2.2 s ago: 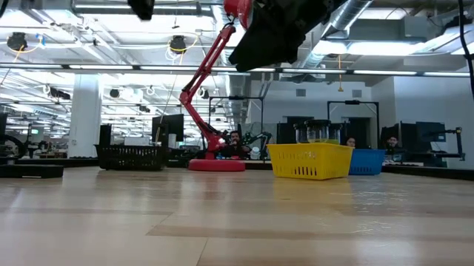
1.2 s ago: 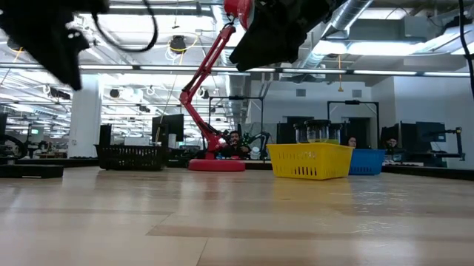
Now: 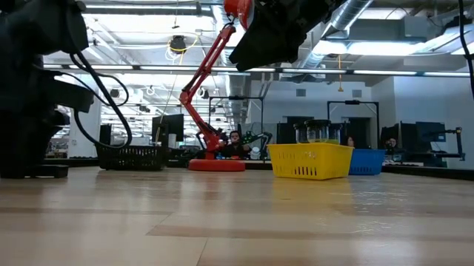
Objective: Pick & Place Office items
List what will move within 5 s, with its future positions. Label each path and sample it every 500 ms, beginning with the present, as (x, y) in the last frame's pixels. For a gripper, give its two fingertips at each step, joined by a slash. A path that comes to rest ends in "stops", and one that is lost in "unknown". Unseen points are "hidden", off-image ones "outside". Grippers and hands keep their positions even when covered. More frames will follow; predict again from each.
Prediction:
black stapler: (36, 171) (73, 174) (81, 174) (81, 174) (82, 174) (87, 174) (89, 174) (121, 148) (179, 90) (195, 76) (196, 74)
robot's left gripper: (25, 183)/(7, 189) (83, 158)/(76, 154) (131, 120)/(128, 117) (109, 169)/(102, 168) (118, 160)/(110, 160) (110, 170)/(101, 170) (104, 186)/(96, 191) (125, 173)/(122, 174) (192, 91)/(192, 90) (205, 71)/(208, 74) (206, 69)/(209, 71)
robot's right gripper: (231, 61)/(237, 68) (229, 59)/(235, 67) (229, 59)/(235, 67) (229, 60)/(235, 68) (229, 60)/(235, 67) (230, 61)/(236, 68) (230, 61)/(236, 69) (230, 61)/(236, 68) (228, 62)/(237, 72) (221, 59)/(229, 73) (214, 51)/(220, 63)

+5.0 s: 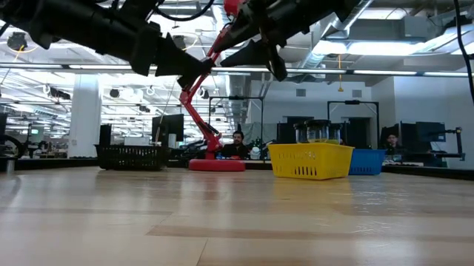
black stapler: (196, 74) (200, 68) (199, 72) (199, 76) (204, 69) (210, 61) (217, 55) (218, 54) (218, 54) (222, 61) (234, 79)
robot's left gripper: (206, 69)/(209, 71) (211, 63)/(214, 66) (206, 70)/(210, 74) (207, 72)/(211, 76) (209, 69)/(214, 72) (220, 56)/(224, 58) (228, 52)/(232, 53) (230, 47)/(234, 50) stops
robot's right gripper: (214, 51)/(220, 63) (214, 53)/(220, 64) (215, 52)/(220, 64) (211, 48)/(217, 59) (214, 53)/(220, 64) (213, 52)/(219, 62) (212, 51)/(218, 61) (213, 52)/(218, 62) (214, 55)/(217, 61) (215, 57)/(218, 63) (230, 82)/(232, 86)

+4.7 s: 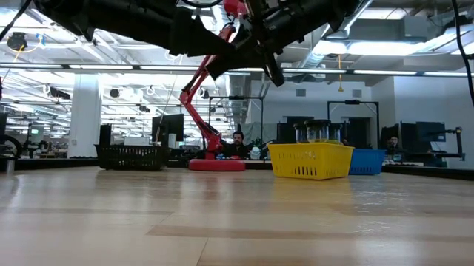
black stapler: (223, 64) (241, 89) (293, 98) (345, 106) (341, 139) (337, 128) (342, 121) (342, 131) hidden hidden hidden
clear jar with black lid: (318, 134) (318, 134) (318, 134) (318, 134) (310, 132) (303, 129) (310, 128) stops
clear jar with black lid: (332, 137) (332, 137) (332, 137) (332, 137) (337, 138) (348, 140) stops
robot's right gripper: (217, 61)/(219, 66) (236, 88)/(239, 92) (284, 86)/(287, 89) (342, 103)/(345, 102) (341, 146)/(343, 144) (338, 126)/(341, 125) (340, 115)/(342, 114) (339, 127)/(341, 125) (341, 142)/(343, 140) (348, 152)/(353, 146) (358, 125)/(365, 119)

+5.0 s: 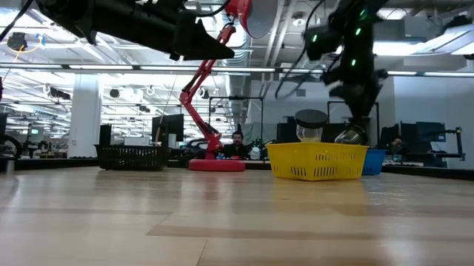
yellow plastic basket: (317, 161) (317, 161) (317, 161) (317, 161) (317, 161) (317, 161) (317, 161) (318, 160) (325, 154) (327, 161) (324, 161)
clear jar with black lid: (310, 128) (310, 128) (310, 128) (310, 128) (310, 128) (310, 128) (310, 128) (317, 129) (350, 136) (308, 130) (304, 131)
clear jar with black lid: (310, 135) (310, 135) (310, 135) (310, 135) (310, 135) (310, 135) (310, 135) (313, 133) (333, 125) (330, 135) (327, 135)
clear jar with black lid: (350, 138) (350, 138) (350, 138) (350, 138) (350, 138) (350, 138) (350, 138) (352, 140) (358, 143) (363, 139) hidden
robot's left gripper: (227, 55)/(234, 55) (227, 55)/(234, 54) (235, 49)/(238, 45) (238, 43)/(238, 33) (276, 45)/(275, 40) (284, 61)/(284, 57) stops
robot's right gripper: (358, 125)/(365, 119) (350, 98)/(356, 100) (369, 129)/(373, 130) (375, 75)/(369, 82) (346, 71)/(341, 78) (328, 98)/(322, 98) (353, 108)/(337, 106) (367, 137)/(343, 130) (374, 154)/(349, 145) (377, 154)/(356, 146) (361, 130)/(339, 123)

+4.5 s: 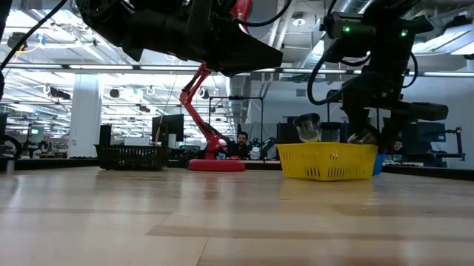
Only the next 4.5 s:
clear jar with black lid: (308, 130) (304, 131) (299, 132) stops
robot's left gripper: (283, 63)/(283, 59) (283, 63)/(283, 59) (283, 63)/(283, 59) (282, 63)/(282, 60) (283, 62)/(283, 59) (282, 63)/(283, 60) (283, 63)/(283, 59) (283, 61)/(283, 58) (283, 60)/(284, 57) (261, 76)/(262, 74)
robot's right gripper: (377, 154)/(356, 146) (361, 130)/(339, 123) (362, 129)/(346, 126) (367, 143)/(345, 137) (358, 131)/(340, 129) (340, 129)/(327, 128) (320, 124)/(313, 124) (315, 118)/(310, 119) (298, 114)/(294, 114) (292, 110)/(291, 111)

